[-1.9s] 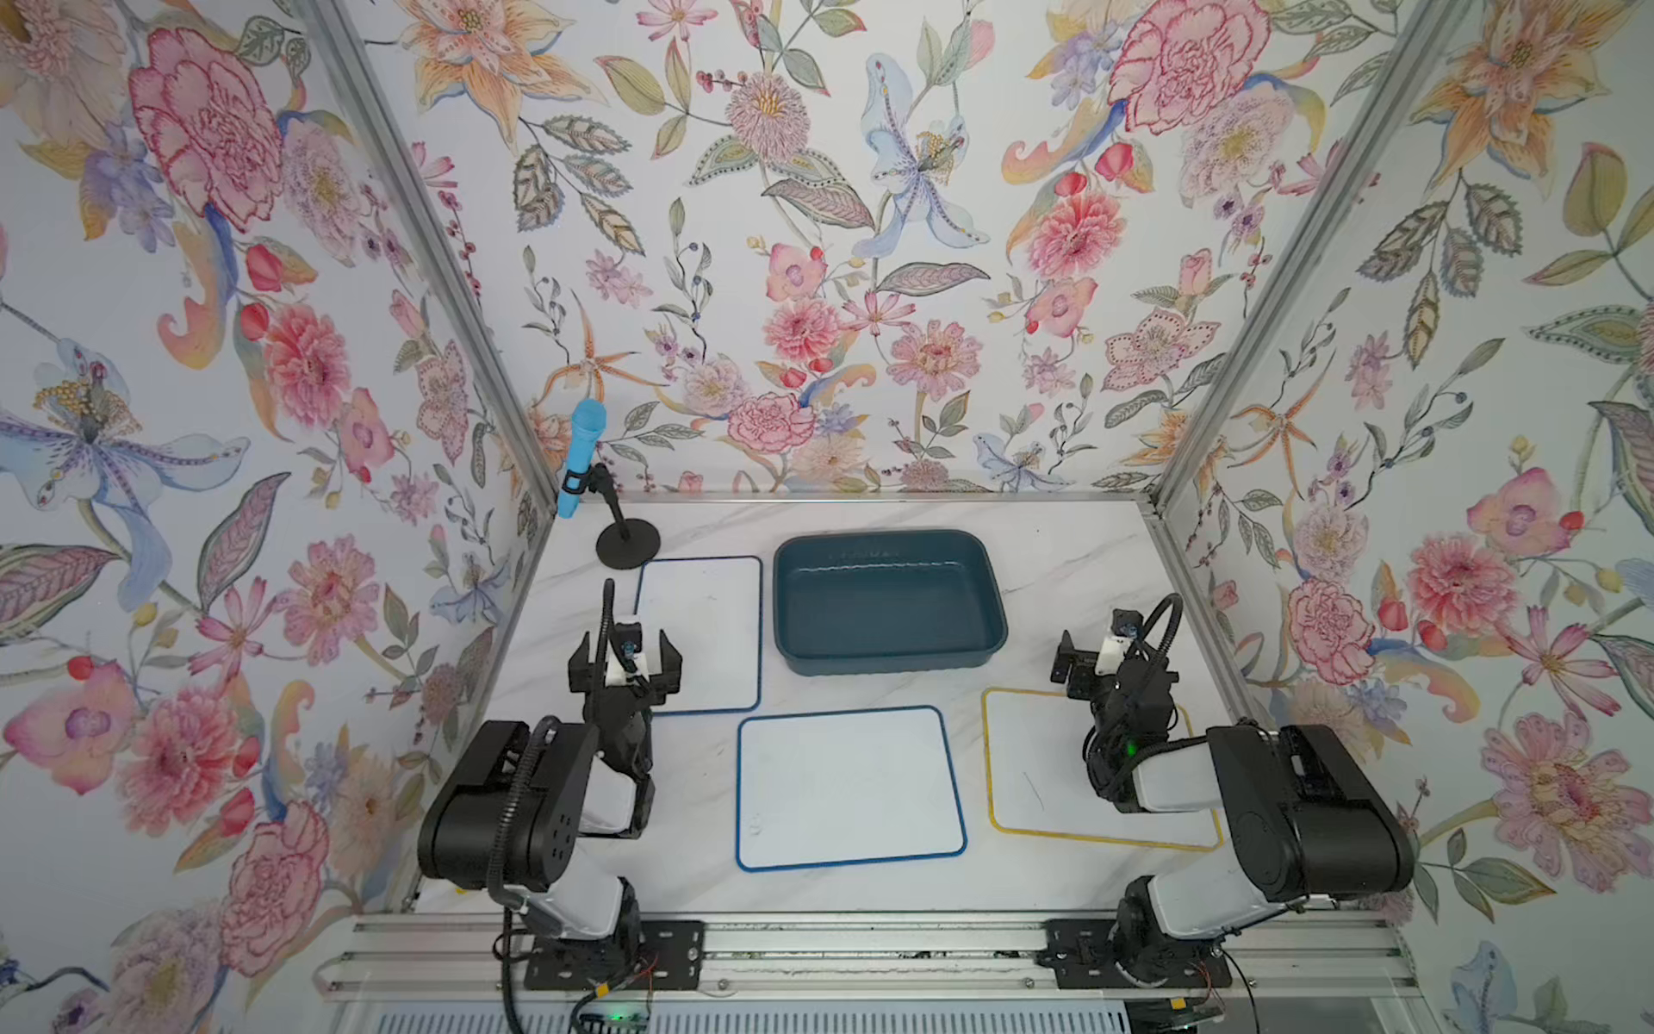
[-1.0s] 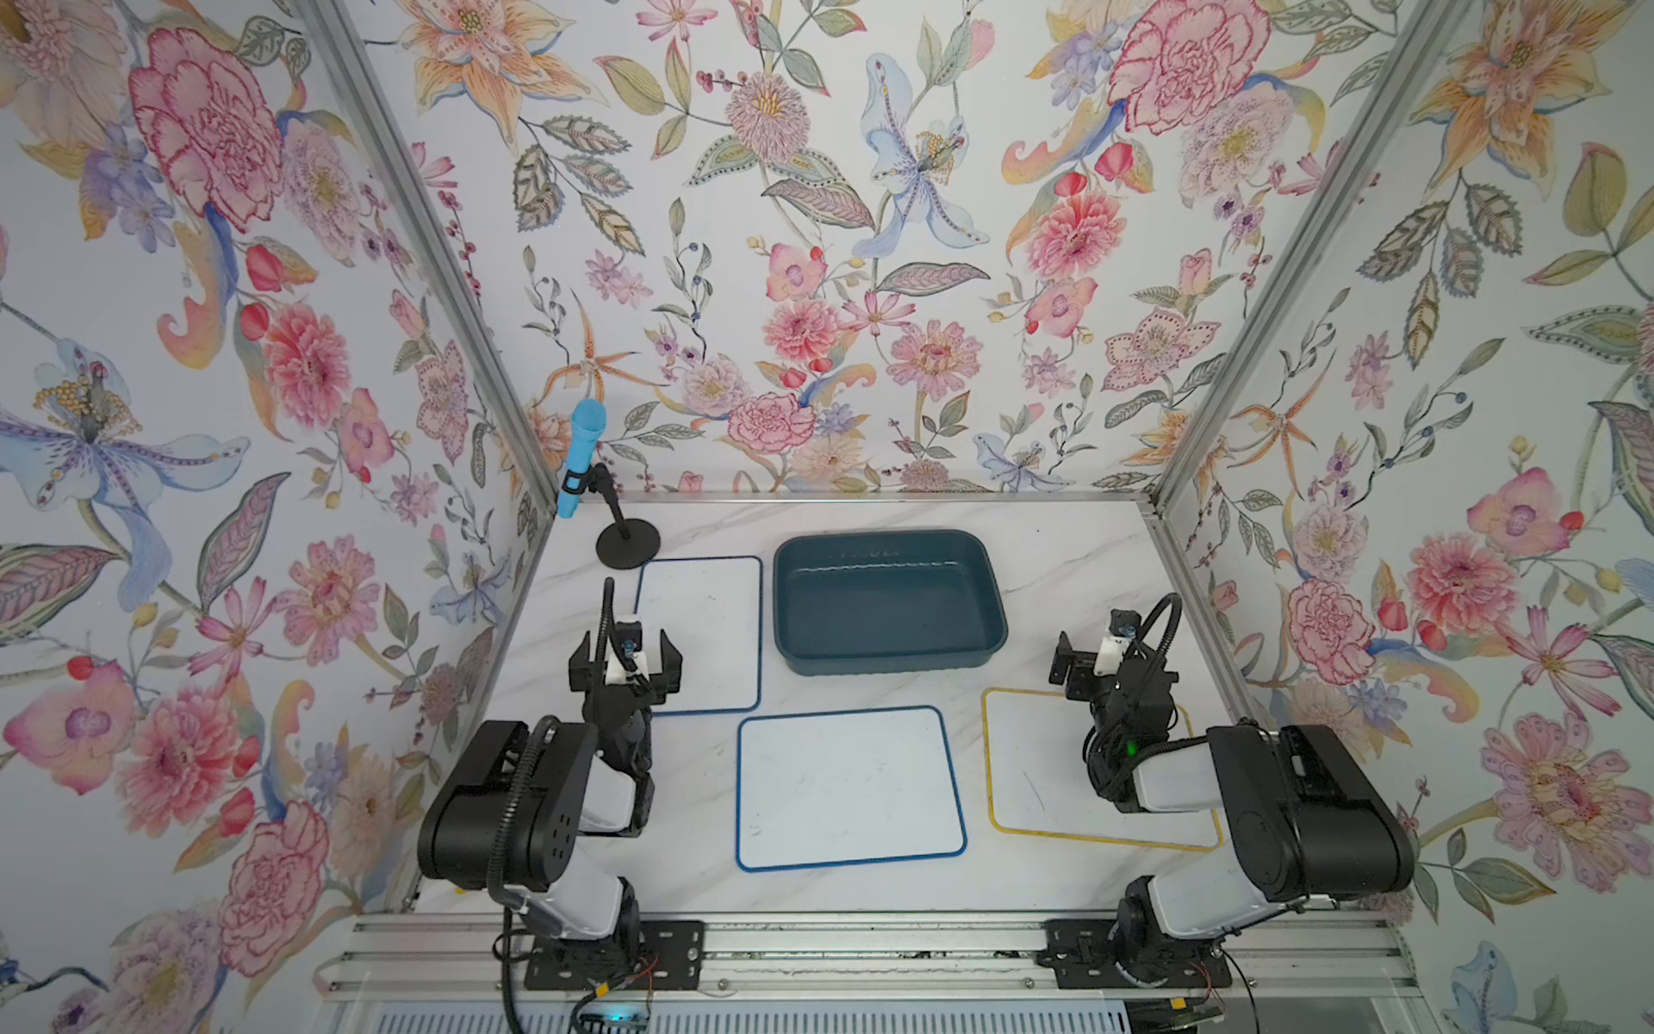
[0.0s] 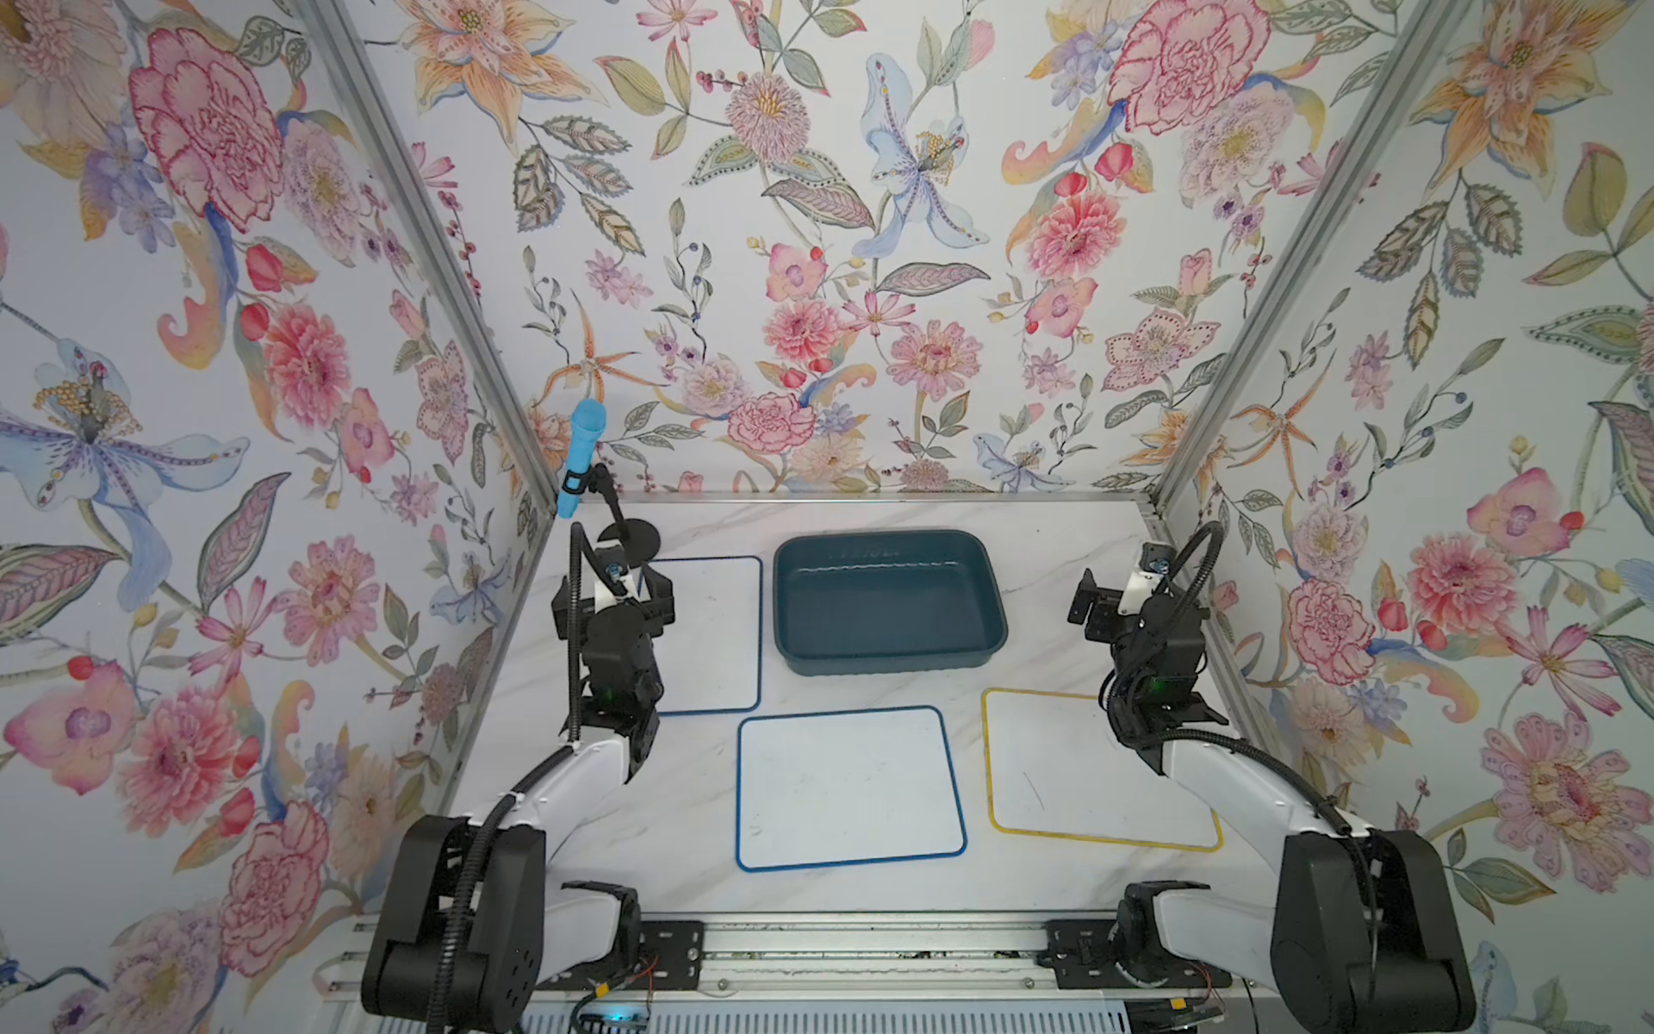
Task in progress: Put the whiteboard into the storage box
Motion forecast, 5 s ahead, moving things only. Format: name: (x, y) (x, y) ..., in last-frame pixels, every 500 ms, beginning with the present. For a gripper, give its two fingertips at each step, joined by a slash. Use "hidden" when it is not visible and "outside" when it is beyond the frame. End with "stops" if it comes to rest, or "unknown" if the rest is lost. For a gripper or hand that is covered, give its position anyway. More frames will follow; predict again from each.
whiteboard with bright blue frame: (848, 786) (848, 786) (848, 786) (848, 786) (848, 786) (848, 786) (848, 784) (841, 771) (846, 766) (862, 740) (868, 726)
robot's left gripper: (569, 580)/(642, 567) (636, 633)/(705, 624) (662, 742)/(729, 732) (688, 787)/(750, 774) (726, 793)/(782, 780) (740, 798)/(788, 776) (741, 794)/(780, 767) (737, 797)/(774, 767) (748, 804)/(780, 775) (758, 747)/(780, 724) (763, 721)/(776, 704)
robot's right gripper: (1088, 571)/(1161, 582) (1001, 636)/(1073, 624) (947, 746)/(1002, 737) (930, 797)/(983, 793) (918, 794)/(967, 794) (911, 791)/(955, 793) (911, 793)/(956, 795) (902, 768)/(944, 769) (901, 744)/(941, 742) (918, 758)/(961, 756) (916, 755)/(958, 756)

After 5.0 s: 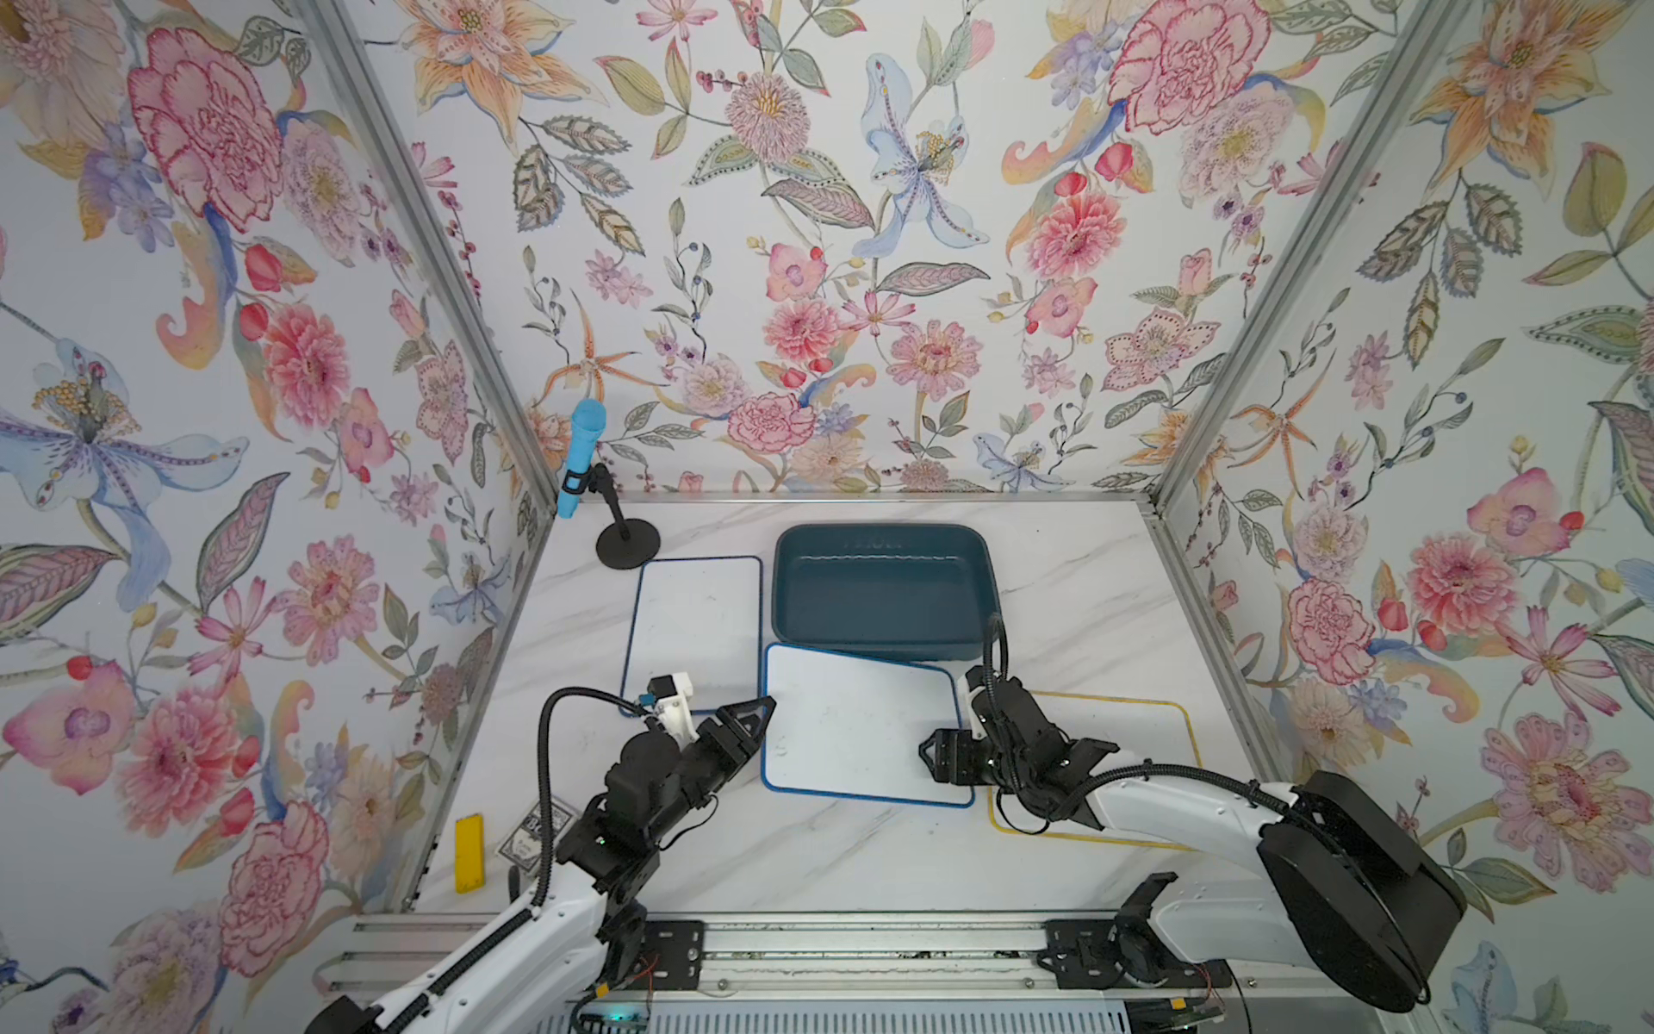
whiteboard with bright blue frame: (868, 726) (865, 726) (858, 739) (849, 761) (839, 775) (825, 780) (824, 778) (828, 775) (830, 771) stops
robot's left gripper: (763, 721)/(777, 705) (760, 722)/(769, 712) (756, 728)/(761, 722) (749, 795)/(757, 788) (729, 820)/(766, 802) (758, 820)/(783, 802) (762, 801)/(794, 781) (753, 790)/(780, 773) (754, 790)/(772, 782) (760, 785)/(769, 781) (766, 776)/(771, 773)
robot's right gripper: (917, 755)/(959, 756) (913, 753)/(956, 754) (912, 753)/(954, 754) (906, 747)/(947, 748) (897, 769)/(934, 768) (891, 776)/(925, 775) (901, 789)/(934, 790) stops

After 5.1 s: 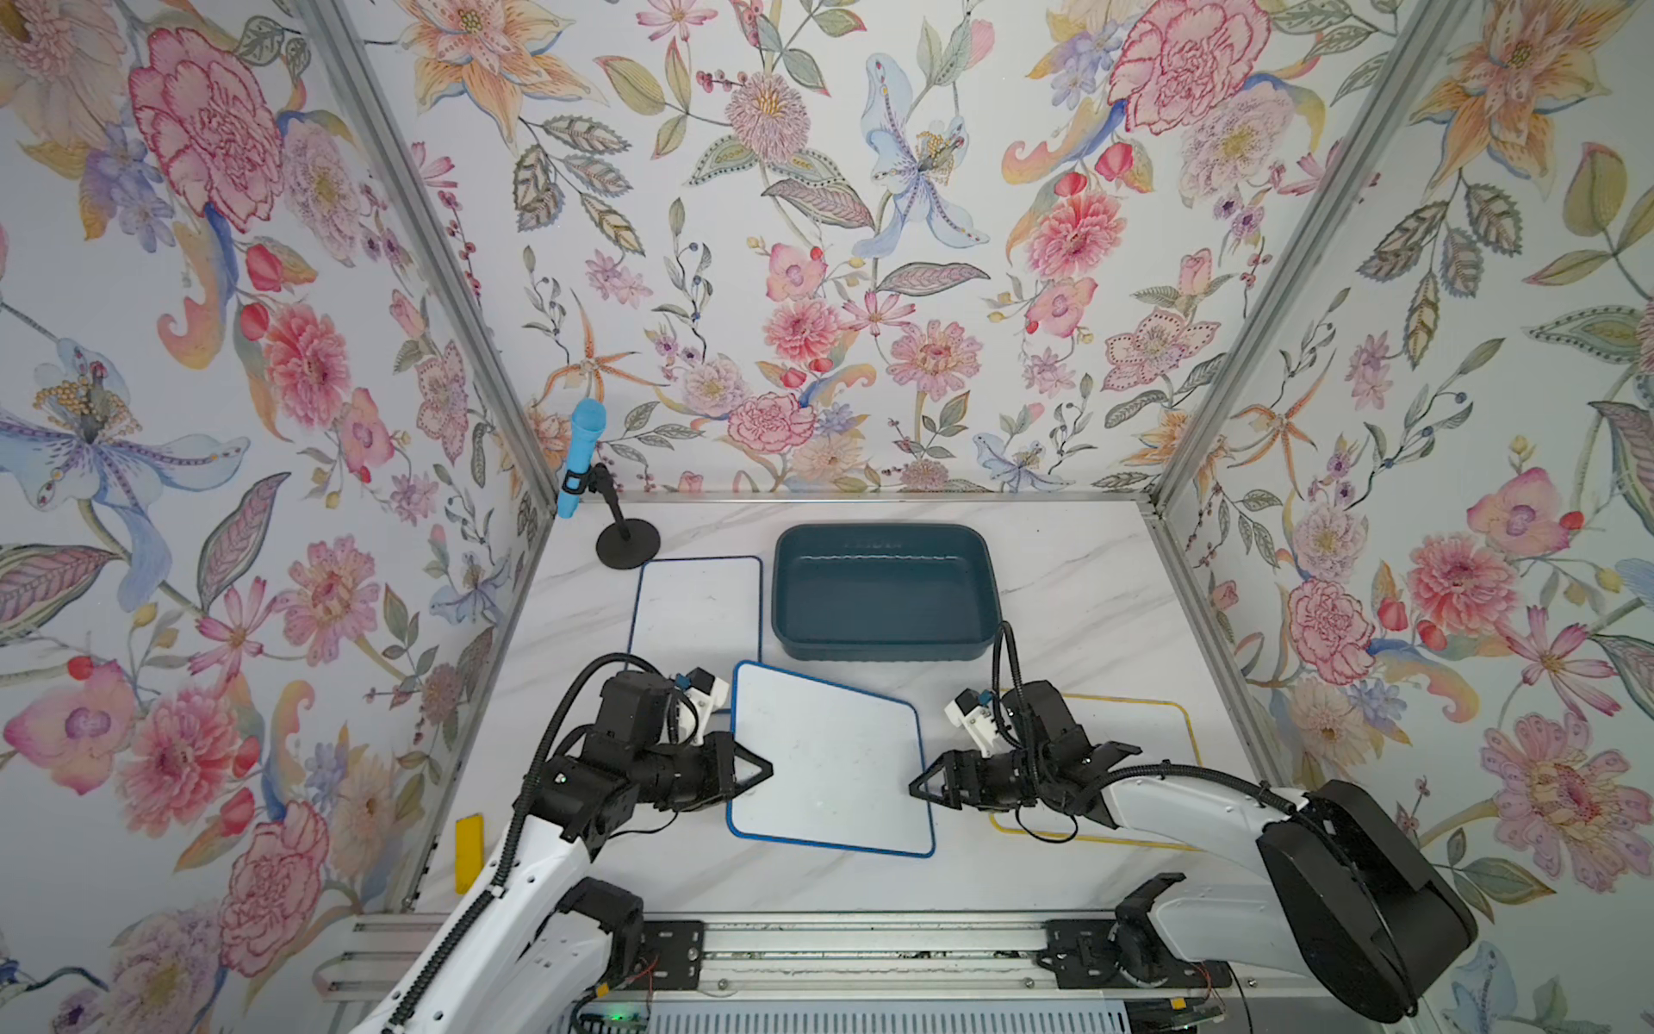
whiteboard with bright blue frame: (830, 760) (807, 712) (836, 615) (862, 570) (887, 558) (899, 563) (894, 582) (887, 589) stops
robot's left gripper: (765, 772)/(770, 770) (751, 706)/(753, 706) (777, 603)/(780, 603) (820, 531)/(822, 531) (842, 543)/(843, 542) (852, 558)/(853, 557) (830, 587)/(846, 578) (803, 575)/(853, 558) (787, 574)/(841, 564) (780, 645)/(840, 644) (805, 736)/(863, 734)
robot's right gripper: (912, 789)/(944, 793) (929, 773)/(965, 779) (949, 719)/(986, 725) (978, 690)/(1017, 700) (994, 681)/(1033, 695) (999, 680)/(1039, 696) (999, 681)/(1040, 697) (1000, 683)/(1043, 700) (1005, 680)/(1050, 698) (1088, 691)/(1144, 726) (1158, 732)/(1218, 780)

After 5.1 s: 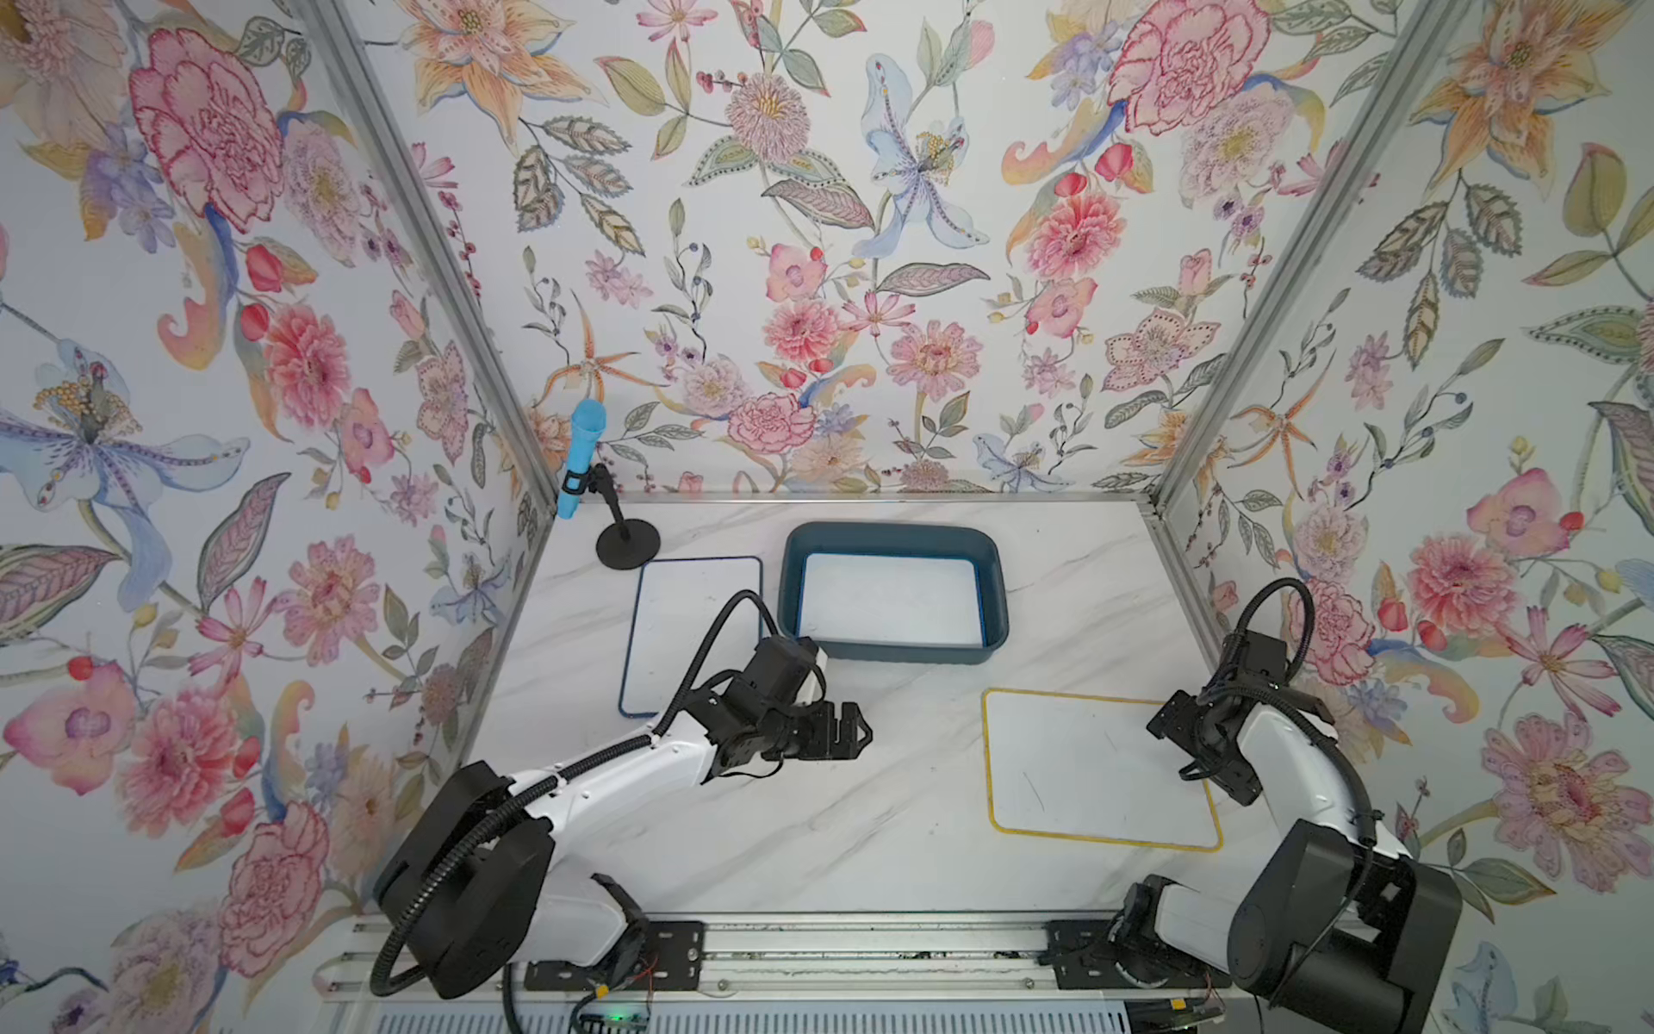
whiteboard with yellow frame: (1096, 765) (1096, 765) (1085, 761) (1039, 753) (979, 754) (947, 763) (915, 773) (938, 774) (954, 775) (950, 769) (945, 759)
robot's left gripper: (812, 737)/(869, 734) (826, 734)/(880, 729) (839, 744)/(891, 738) (871, 749)/(919, 743) (872, 759)/(921, 752) (835, 742)/(886, 730) (787, 766)/(846, 762) (831, 781)/(888, 779) (845, 782)/(901, 769) stops
robot's right gripper: (1167, 733)/(1228, 781) (1153, 738)/(1209, 782) (1151, 732)/(1204, 773) (1097, 713)/(1145, 736) (1025, 717)/(1071, 731) (996, 753)/(1043, 766) (978, 754)/(1022, 771) (974, 773)/(1015, 788) (972, 773)/(1014, 787) (1029, 758)/(1080, 786) (1016, 773)/(1063, 794)

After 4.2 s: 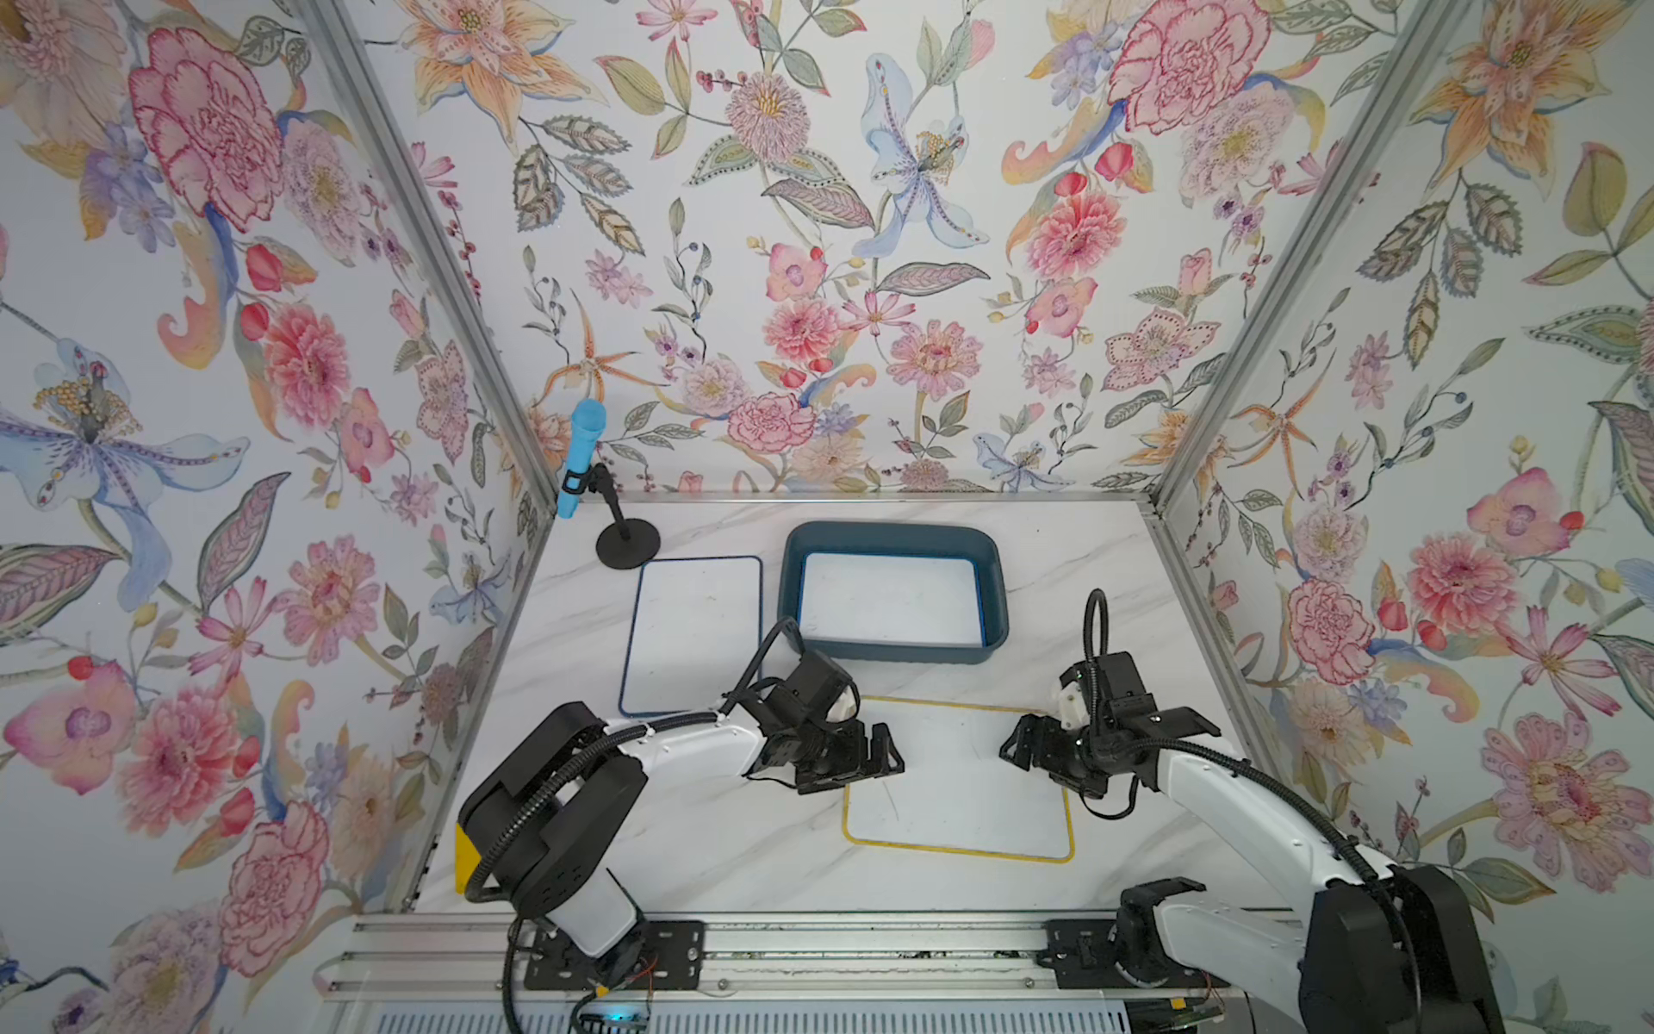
whiteboard with yellow frame: (954, 775) (948, 765) (943, 755) (938, 744) (925, 748) (910, 753) (893, 757) (884, 757) (889, 739) stops
robot's left gripper: (844, 781)/(899, 768) (844, 782)/(898, 767) (848, 782)/(895, 767) (835, 772)/(881, 752) (825, 776)/(863, 753) (807, 781)/(855, 766) (778, 767)/(836, 753) (759, 774)/(818, 760) (786, 757)/(839, 737) (799, 776)/(852, 754) (802, 769)/(856, 745)
robot's right gripper: (1003, 752)/(1049, 773) (1026, 769)/(1075, 793) (1009, 758)/(1056, 776) (987, 721)/(1029, 737) (980, 724)/(1021, 740) (972, 736)/(1010, 752) (954, 751)/(993, 770) (957, 754)/(999, 776) (953, 756)/(994, 773) (953, 723)/(994, 737) (958, 726)/(997, 739)

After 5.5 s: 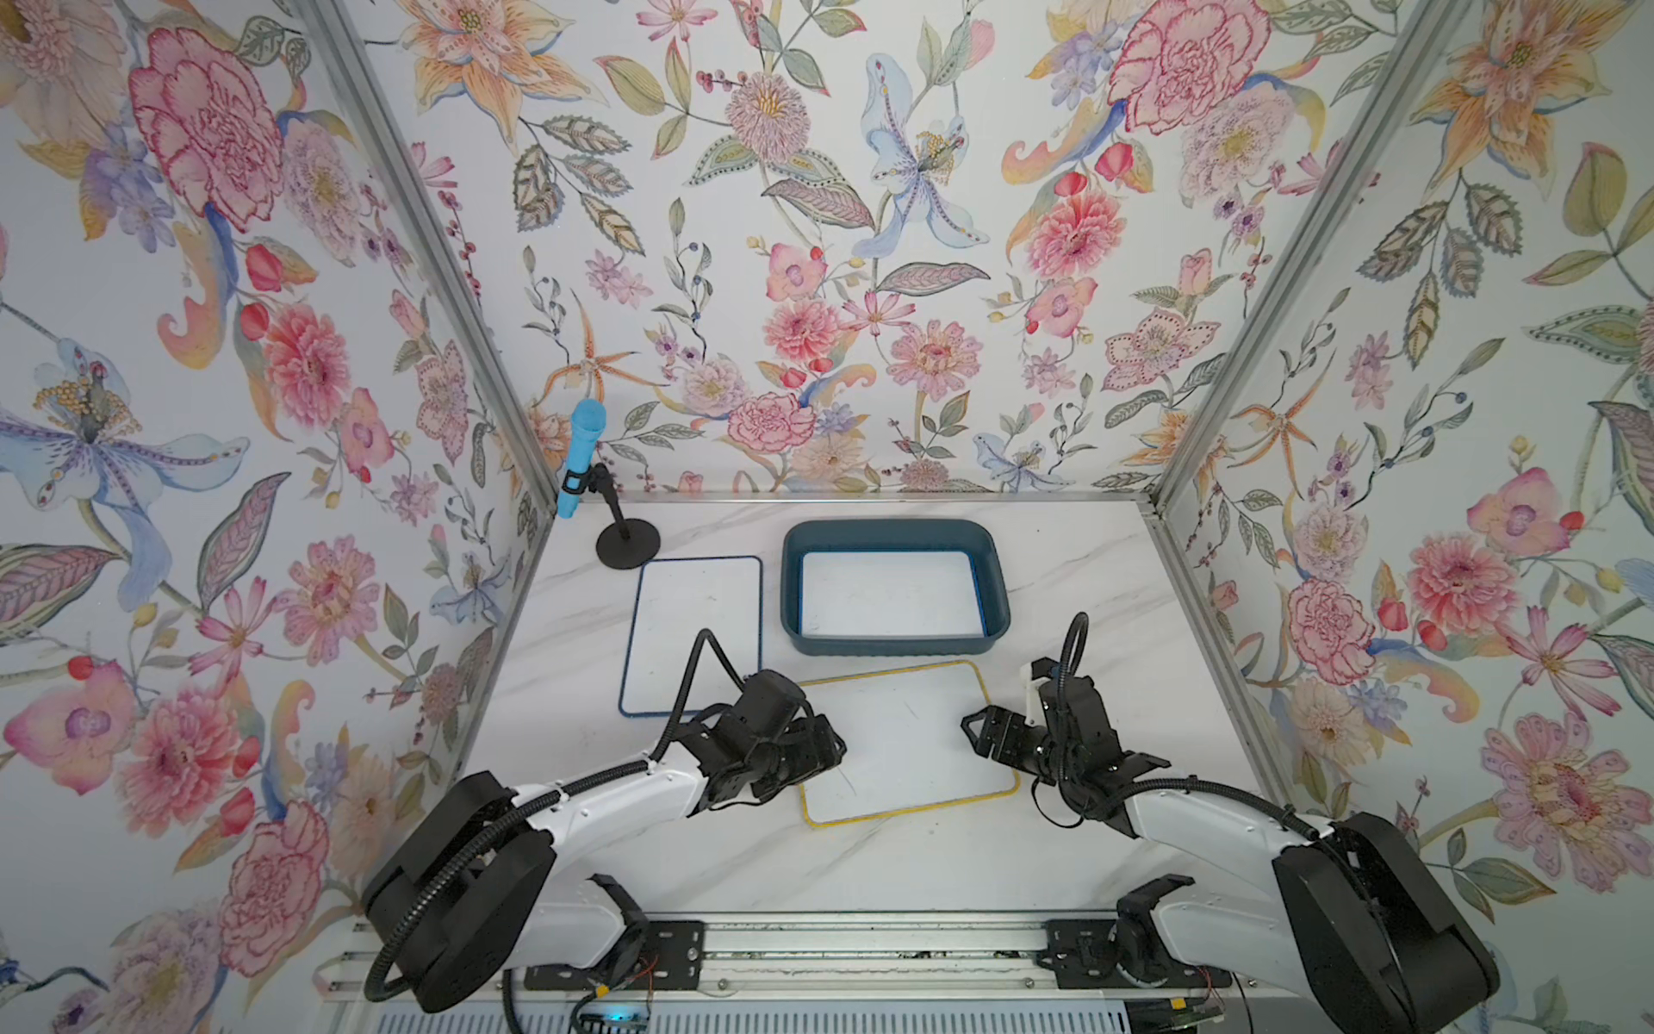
whiteboard with yellow frame: (902, 742) (889, 752) (882, 757) (876, 758) (878, 748) (883, 744) (891, 752) (895, 750) (895, 735) (901, 718) (901, 695)
robot's left gripper: (801, 770)/(847, 747) (783, 774)/(833, 756) (760, 772)/(818, 758) (766, 787)/(823, 770) (774, 748)/(821, 721) (773, 758)/(823, 737) (805, 827)/(859, 810) (797, 787)/(845, 765) (796, 769)/(827, 746) (799, 739)/(825, 719) (813, 680)/(823, 668)
robot's right gripper: (961, 730)/(1000, 744) (954, 749)/(992, 763) (946, 774)/(984, 791) (947, 779)/(983, 794) (945, 776)/(981, 790) (944, 761)/(978, 775) (956, 735)/(990, 746) (961, 740)/(994, 752) stops

